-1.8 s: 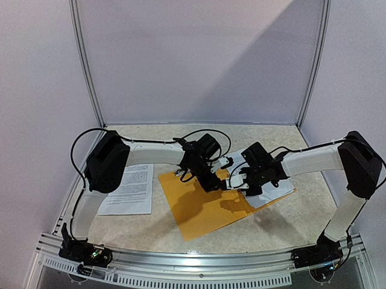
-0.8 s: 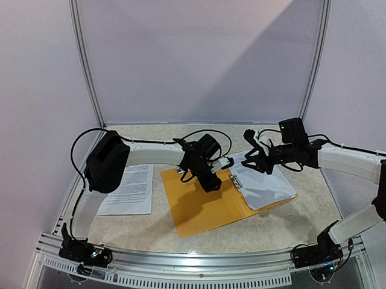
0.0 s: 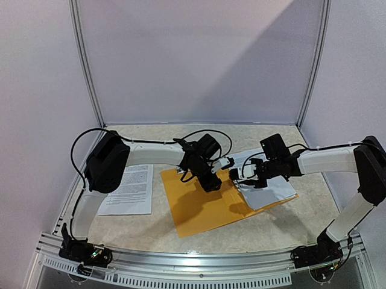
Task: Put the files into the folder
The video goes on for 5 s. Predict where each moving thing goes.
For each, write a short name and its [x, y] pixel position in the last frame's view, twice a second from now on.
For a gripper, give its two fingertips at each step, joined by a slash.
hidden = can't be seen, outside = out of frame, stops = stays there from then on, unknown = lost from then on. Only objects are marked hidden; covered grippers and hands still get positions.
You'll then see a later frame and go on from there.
orange folder with metal clips: [224, 190] [224, 190] [224, 190] [224, 190] [224, 190] [225, 192] [228, 197] [228, 201] stops
stack of printed white sheets: [260, 179] [260, 179] [260, 179] [260, 179] [260, 179] [261, 180] [264, 183] [263, 186] [262, 187] stops
robot's left gripper: [210, 181]/[216, 194] [210, 181]/[216, 194] [210, 180]/[216, 193] [202, 178]/[208, 192] [193, 148]/[202, 157] [196, 147]/[204, 154] [204, 157]/[210, 167] [198, 161]/[204, 172] [192, 159]/[197, 171] [187, 167]/[192, 179] [195, 216]/[194, 229]
robot's right gripper: [239, 183]/[238, 176] [240, 180]/[240, 174] [257, 133]/[263, 128] [283, 163]/[288, 163] [283, 165]/[288, 166] [284, 167]/[288, 168] [282, 171]/[286, 171] [280, 178]/[284, 178] [279, 179]/[283, 180] [280, 172]/[285, 173] [253, 148]/[258, 148]

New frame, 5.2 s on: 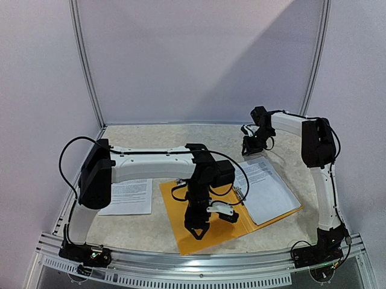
orange folder with metal clips: [226, 203] [226, 205] [224, 209] [223, 211] stops
stack of printed white sheets: [262, 190] [264, 196] [263, 205] [262, 210] stops
robot's left gripper: [203, 227]/[200, 241] [209, 243]/[205, 257] [196, 222]/[194, 235] [192, 179]/[197, 189] [181, 183]/[189, 192] [173, 183]/[181, 192] [171, 186]/[179, 195] stops
robot's right gripper: [244, 154]/[248, 154] [247, 163]/[250, 163] [249, 175]/[252, 175] [249, 148]/[254, 147] [241, 197]/[239, 187] [237, 205]/[235, 198] [234, 201]/[233, 196] [233, 206]/[232, 202] [232, 205]/[231, 200] [232, 206]/[232, 202] [233, 210]/[232, 207]

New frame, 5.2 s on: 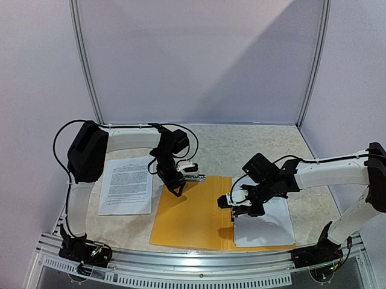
robot's left gripper: [172, 186]/[180, 196] [180, 177]/[188, 186] [188, 184]/[195, 193] [185, 194]/[192, 203] stops
robot's right gripper: [234, 215]/[234, 212] [235, 218]/[234, 215] [228, 199]/[228, 195] [231, 194]/[232, 190] [232, 195]/[233, 192] [232, 196]/[233, 193] [234, 195]/[235, 192] [231, 197]/[232, 194] [233, 204]/[234, 201] [234, 200]/[235, 196] [232, 205]/[232, 197]

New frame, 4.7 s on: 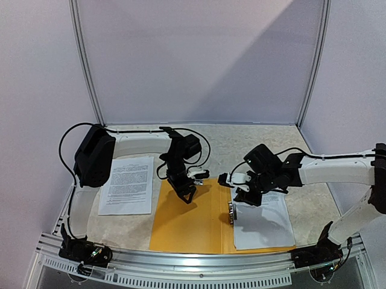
robot's right gripper: [235, 201]/[236, 194] [229, 206]/[229, 200] [229, 208]/[229, 204] [229, 209]/[229, 206] [229, 210]/[229, 208] [230, 216]/[230, 213] [231, 219]/[230, 217] [229, 219]/[229, 217] [228, 219]/[227, 215] [228, 217]/[227, 212] [226, 215]/[226, 209]

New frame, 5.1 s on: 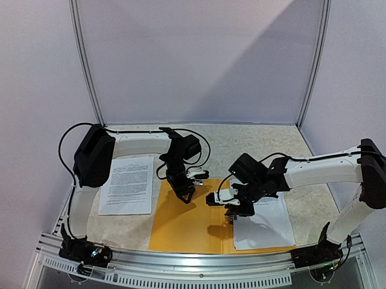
robot's right gripper: [226, 215]/[226, 209] [228, 215]/[227, 209] [228, 215]/[228, 211] [229, 217]/[229, 214] [230, 218]/[229, 215] [228, 219]/[227, 215] [226, 216]/[225, 212] [226, 217]/[226, 213] [228, 220]/[227, 216] stops

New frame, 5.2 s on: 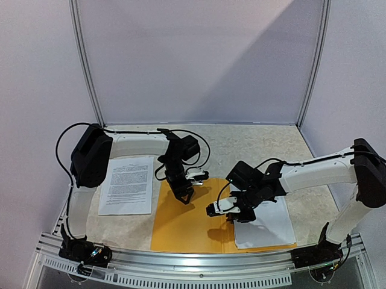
robot's right gripper: [230, 220]/[229, 217] [233, 218]/[232, 215] [233, 219]/[232, 216] [233, 220]/[233, 218] [234, 222]/[233, 219] [235, 223]/[234, 221] [235, 226]/[234, 224] [234, 227]/[234, 226] [239, 222]/[238, 220] [230, 207]/[230, 204] [242, 157]/[246, 154]

